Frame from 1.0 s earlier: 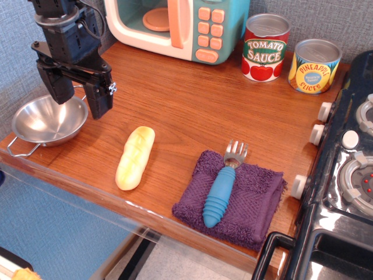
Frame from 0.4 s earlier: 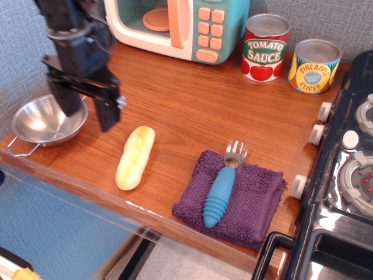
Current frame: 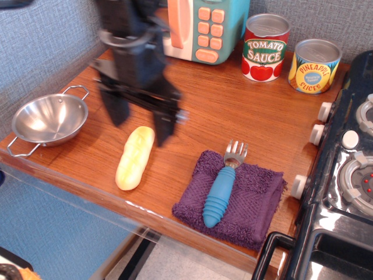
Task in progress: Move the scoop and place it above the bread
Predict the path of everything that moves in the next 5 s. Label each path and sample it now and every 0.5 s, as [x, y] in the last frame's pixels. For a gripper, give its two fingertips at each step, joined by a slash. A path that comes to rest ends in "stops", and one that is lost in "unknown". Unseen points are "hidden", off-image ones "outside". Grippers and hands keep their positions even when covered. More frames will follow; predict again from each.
fork with blue handle: [224, 184] [224, 184] [224, 184] [224, 184] [224, 185] [218, 154] [180, 104] [158, 86] [151, 87] [152, 100] [152, 100]
black robot gripper: [119, 125]/[161, 144] [170, 168]/[220, 188] [190, 192]/[242, 210] [196, 202]/[244, 217] [203, 205]/[233, 214] [197, 171]/[225, 181] [160, 118]/[182, 127] [139, 98]/[158, 106] [132, 98]/[150, 107] [122, 95]/[154, 110] [117, 90]/[149, 104]

